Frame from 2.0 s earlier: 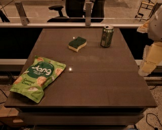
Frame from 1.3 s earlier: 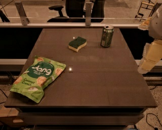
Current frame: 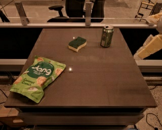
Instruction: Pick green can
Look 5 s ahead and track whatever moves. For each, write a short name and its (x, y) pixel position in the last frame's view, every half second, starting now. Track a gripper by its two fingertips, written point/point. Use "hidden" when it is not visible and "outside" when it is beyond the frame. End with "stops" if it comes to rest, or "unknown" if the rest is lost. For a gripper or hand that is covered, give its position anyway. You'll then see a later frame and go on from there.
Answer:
robot gripper: (135, 58)/(147, 19) (132, 54)/(147, 20) (128, 52)/(145, 21) (125, 50)/(142, 22) (121, 49)/(138, 26) (119, 48)/(135, 28) (119, 48)/(134, 28) (117, 47)/(133, 28) (114, 47)/(131, 27) (110, 46)/(126, 27) (107, 45)/(123, 26)

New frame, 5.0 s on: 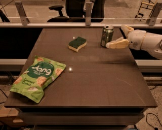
green soda can: (107, 36) (107, 36) (107, 36) (107, 36) (107, 36) (107, 36) (104, 36) (105, 36) (105, 36) (107, 34) (108, 32)
robot gripper: (107, 45)/(123, 26) (105, 43)/(120, 25) (104, 42)/(117, 25) (102, 41)/(114, 26) (100, 40)/(112, 26) (98, 39)/(109, 26) (96, 35)/(103, 28) (97, 34)/(102, 28) (98, 33)/(102, 28) (99, 32)/(103, 27) (100, 30)/(105, 26)

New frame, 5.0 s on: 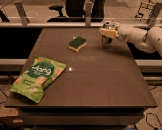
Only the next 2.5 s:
green soda can: (108, 32) (110, 29) (113, 26) (115, 22) (117, 18) (118, 13)
robot gripper: (100, 30)/(105, 26) (102, 27)/(106, 22) (106, 23)/(110, 19) (108, 20)/(112, 15) (110, 15)/(113, 10) (110, 11)/(114, 5)

